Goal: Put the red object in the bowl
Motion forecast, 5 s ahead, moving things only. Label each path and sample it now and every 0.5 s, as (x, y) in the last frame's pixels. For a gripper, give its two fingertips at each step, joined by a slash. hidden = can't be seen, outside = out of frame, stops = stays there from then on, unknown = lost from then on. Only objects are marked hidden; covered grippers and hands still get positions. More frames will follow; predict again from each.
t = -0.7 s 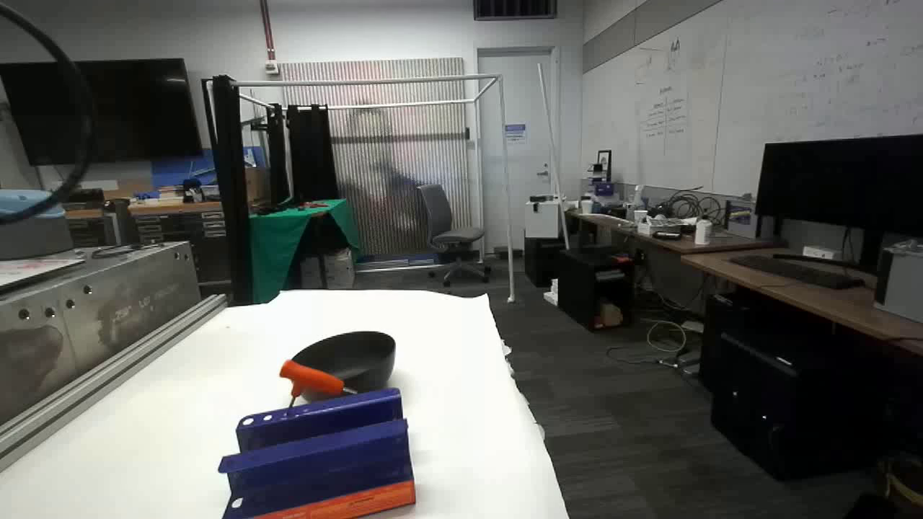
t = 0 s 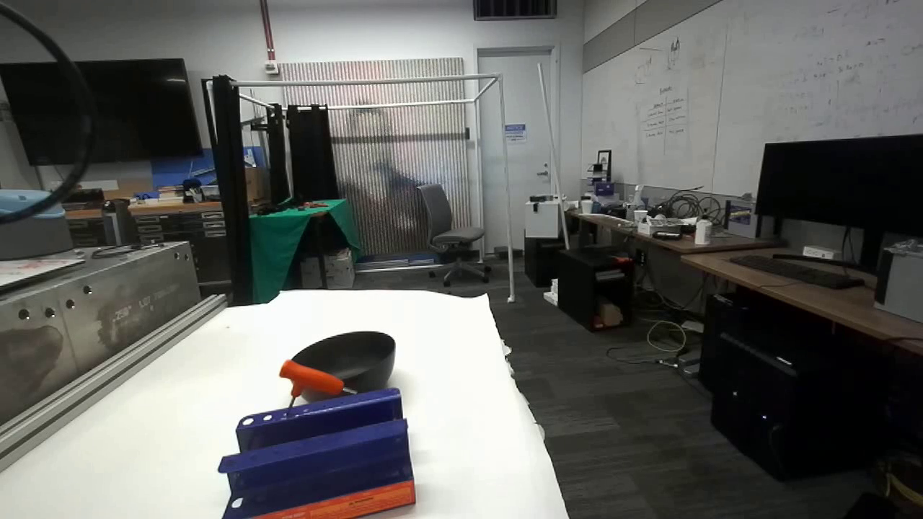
red T-handle hex key: (309, 391) (309, 391) (309, 391) (309, 391) (309, 391) (309, 391) (309, 390) (312, 389) (315, 391) (314, 393) (317, 337)
gripper: outside outside (129, 336)/(59, 323) (241, 342)/(208, 316) (248, 355)/(221, 326) (296, 363)/(289, 326) (282, 385)/(286, 358) (283, 381)/(285, 372) (304, 408)/(306, 378) (302, 407)/(302, 396) (311, 353)/(309, 345)

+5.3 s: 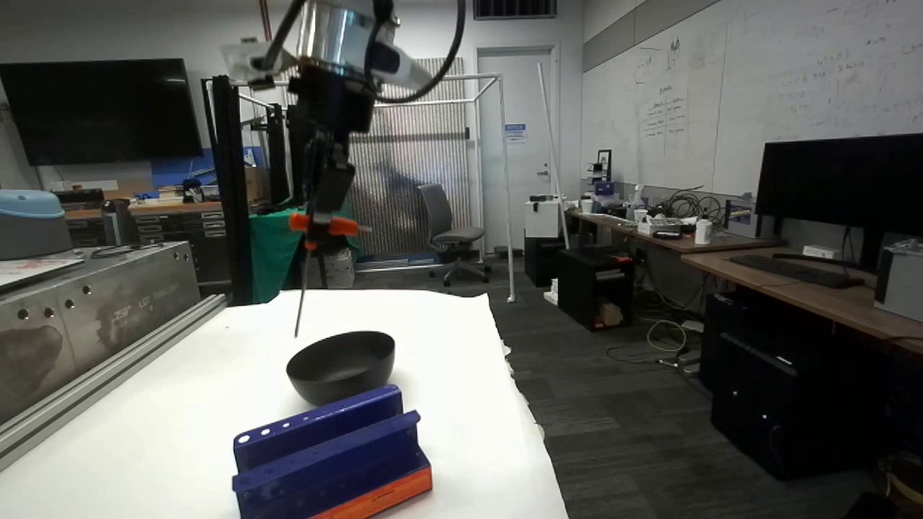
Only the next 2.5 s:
red T-handle hex key: (319, 241) (338, 199) (343, 298) (349, 343) (366, 359) (371, 369)
gripper: (318, 246)/(315, 240) (336, 199)/(333, 192) (337, 318)/(335, 308) (340, 349)/(337, 333) (358, 370)/(350, 328) (338, 356)/(326, 315)

